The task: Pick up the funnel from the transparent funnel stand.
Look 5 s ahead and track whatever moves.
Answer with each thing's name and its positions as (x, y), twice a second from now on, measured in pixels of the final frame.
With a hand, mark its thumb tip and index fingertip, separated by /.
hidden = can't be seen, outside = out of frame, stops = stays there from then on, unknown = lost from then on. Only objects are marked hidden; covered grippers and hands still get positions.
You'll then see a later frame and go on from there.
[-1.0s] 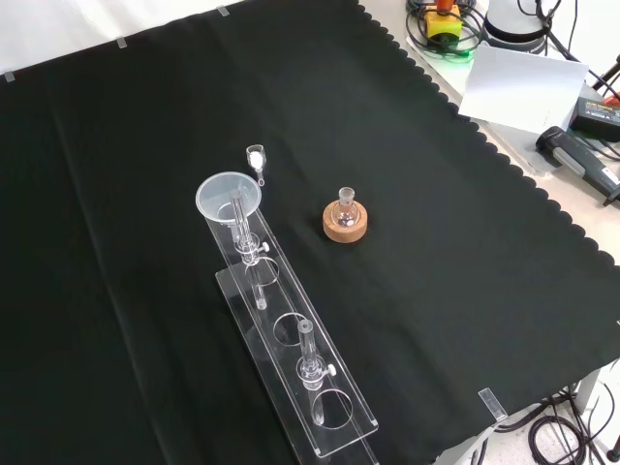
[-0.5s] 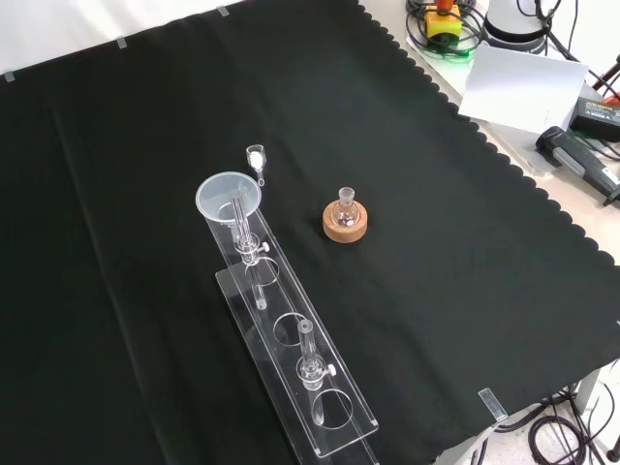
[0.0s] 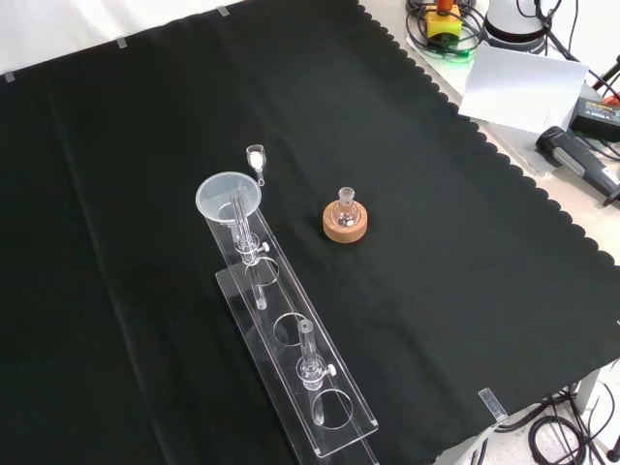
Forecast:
white five-fingered robot hand: outside outside (325, 18)/(201, 5) (299, 56)/(173, 33) (305, 88)/(169, 83) (315, 124)/(177, 134) (317, 152)/(188, 158) (297, 183)/(176, 174) (287, 203)/(170, 198) (282, 208)/(172, 199) (278, 212)/(174, 200)

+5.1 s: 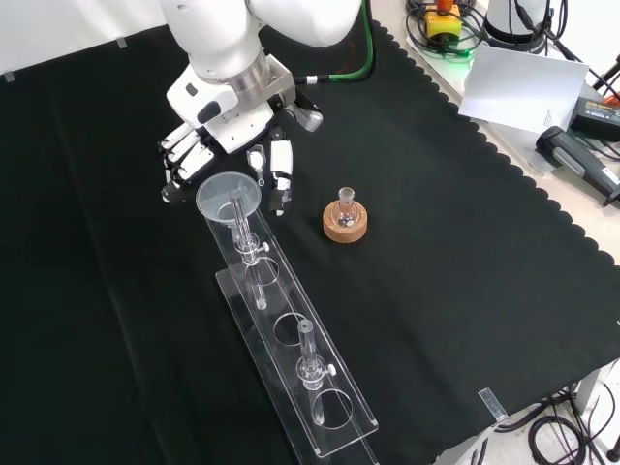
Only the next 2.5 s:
translucent plastic funnel: (229, 201) (230, 201) (233, 199) (233, 193) (226, 184) (218, 170)
white five-fingered robot hand: (277, 213)/(174, 201) (277, 219)/(179, 208) (273, 217)/(188, 208) (272, 211)/(188, 202) (266, 202)/(183, 192) (258, 184)/(173, 175)

